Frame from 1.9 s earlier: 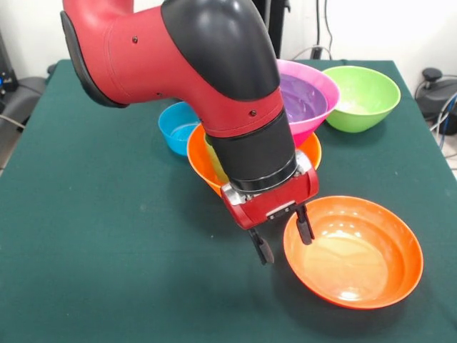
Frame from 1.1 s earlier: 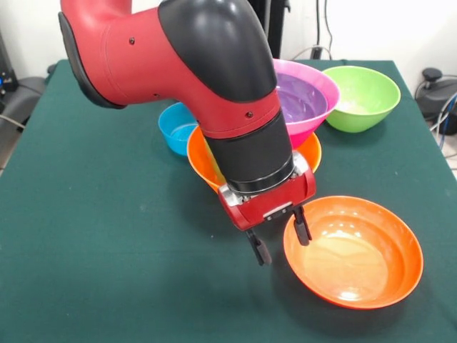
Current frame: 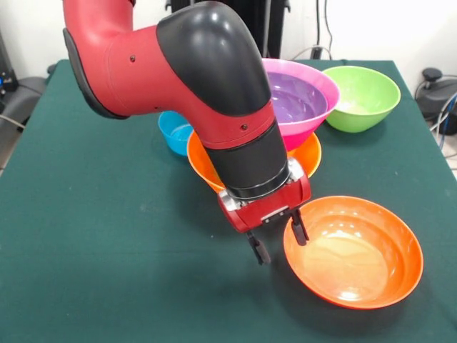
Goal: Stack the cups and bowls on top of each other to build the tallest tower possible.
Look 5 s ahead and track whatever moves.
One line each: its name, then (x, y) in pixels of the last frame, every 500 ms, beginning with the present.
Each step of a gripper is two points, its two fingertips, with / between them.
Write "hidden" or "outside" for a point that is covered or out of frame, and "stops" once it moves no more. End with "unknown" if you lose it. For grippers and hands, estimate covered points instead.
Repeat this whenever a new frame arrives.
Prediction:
shallow orange bowl: (353, 252) (353, 252) (353, 252) (358, 252) (369, 251) (374, 251) (374, 252) (375, 250) (376, 228) (379, 207) (379, 203)
gripper: (302, 244)/(274, 258) (308, 239)/(281, 253) (311, 238)/(285, 252) (318, 239)/(292, 255) (324, 248)/(298, 263) (318, 263)/(318, 263) (317, 271)/(317, 271) (321, 267)/(321, 267) (331, 245)/(331, 245) (338, 225)/(338, 225) (342, 213)/(342, 213)

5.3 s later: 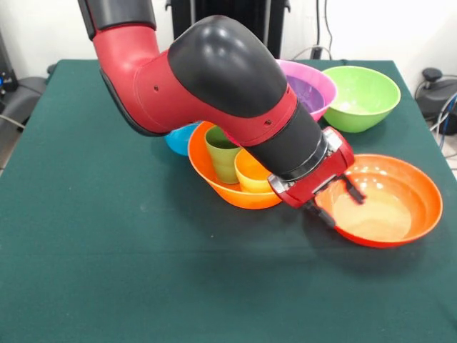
gripper: (356, 207)/(341, 218) (382, 199)/(356, 221) (395, 197)/(369, 219) (404, 204)/(378, 227) (406, 224)/(379, 247) (394, 237)/(366, 259) (363, 232)/(338, 254) (360, 231)/(334, 253) (351, 243)/(326, 264) (343, 255)/(319, 275) (345, 244)/(322, 263)

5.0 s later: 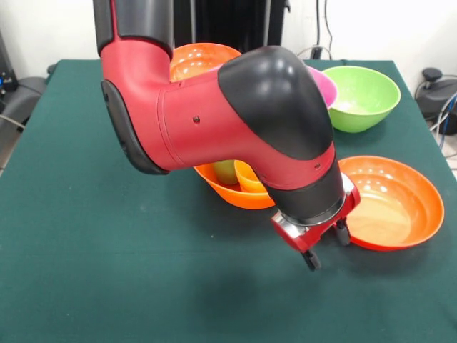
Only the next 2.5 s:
shallow orange bowl: (381, 203) (387, 190) stops
gripper: (345, 244)/(322, 264) (342, 223)/(321, 242) (343, 227)/(322, 246) (341, 262)/(317, 281) (318, 269)/(289, 290) (273, 264)/(238, 284)

